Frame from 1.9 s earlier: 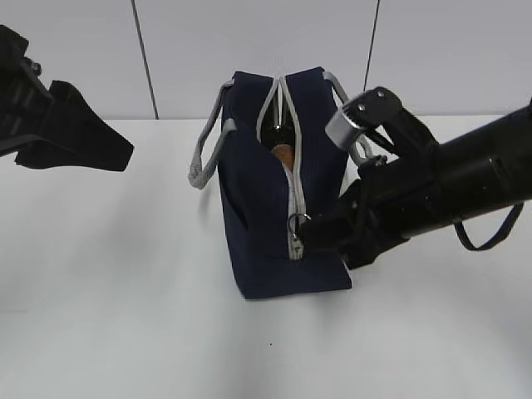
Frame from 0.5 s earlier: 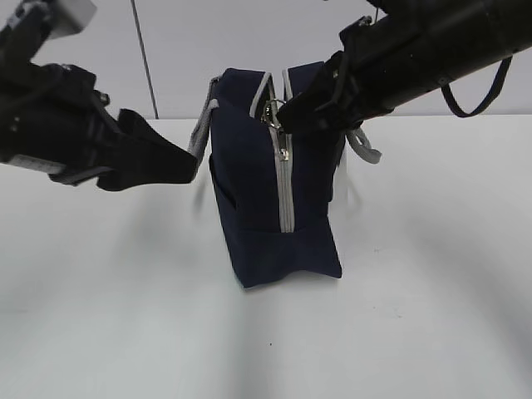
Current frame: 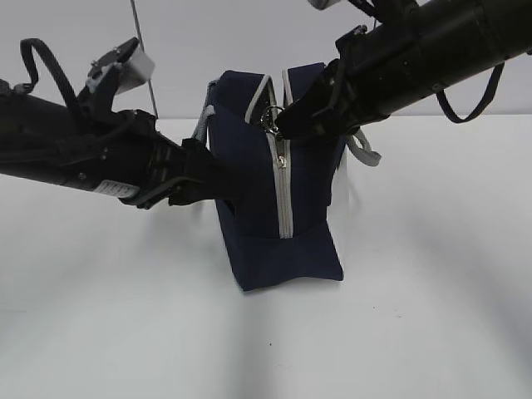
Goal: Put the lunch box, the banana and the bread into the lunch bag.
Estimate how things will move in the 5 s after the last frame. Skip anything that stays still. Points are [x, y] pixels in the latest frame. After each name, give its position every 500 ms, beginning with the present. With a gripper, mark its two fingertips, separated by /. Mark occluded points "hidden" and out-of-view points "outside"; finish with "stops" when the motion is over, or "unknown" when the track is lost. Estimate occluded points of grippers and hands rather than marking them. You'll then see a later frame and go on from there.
navy lunch bag with grey handles: [277, 176] [277, 176] [278, 178] [280, 186] [281, 191] [280, 195] [280, 199] [281, 207] [281, 217] stops
robot's left gripper: [213, 187]/[242, 187] [223, 178]/[249, 174] [237, 179]/[242, 178] [247, 191]/[247, 191] [246, 207]/[247, 207] [243, 218]/[243, 218] [242, 231]/[242, 231] [245, 257]/[245, 257] [242, 271]/[242, 271] [204, 255]/[225, 253] [172, 120]/[192, 91]
robot's right gripper: [285, 128]/[285, 128] [284, 128]/[284, 128] [284, 128]/[284, 128] [279, 96]/[279, 96] [278, 74]/[278, 74] [276, 94]/[276, 94] [273, 71]/[273, 71] [276, 64]/[276, 64] [262, 76]/[262, 76] [257, 69]/[257, 69] [261, 72]/[261, 72]

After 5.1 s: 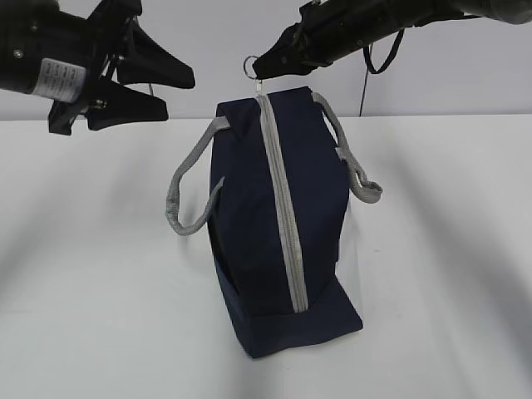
navy lunch bag with grey handles: [280, 219] [281, 219] [280, 220] [282, 221] [288, 221] [284, 217] [280, 214] [272, 214] [265, 214] stops
robot's left gripper: [172, 109]/[192, 81] [207, 118]/[227, 95] [237, 126]/[247, 115] [249, 122]/[249, 121] [251, 115]/[252, 115] [250, 107]/[251, 107] [250, 97]/[250, 96] [225, 101]/[257, 80] [168, 88]/[202, 75] [97, 104]/[137, 99] [24, 190]/[68, 189]
robot's right gripper: [261, 72]/[261, 72] [261, 73]/[261, 73] [262, 75]/[262, 74] [261, 90]/[261, 90] [261, 96]/[261, 96] [273, 106]/[273, 106] [285, 122]/[285, 122] [266, 97]/[282, 88] [279, 52]/[300, 59] [314, 40]/[349, 47] [363, 103]/[402, 108]

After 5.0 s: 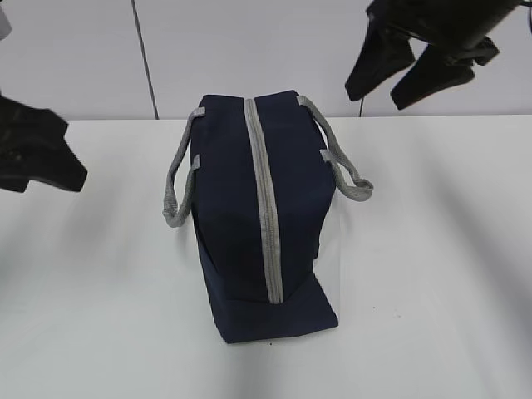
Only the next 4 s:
robot's left gripper: [31, 184]/[75, 183] outside outside outside stops
robot's right gripper: [356, 99]/[394, 104] [488, 220]/outside outside outside outside outside outside outside outside

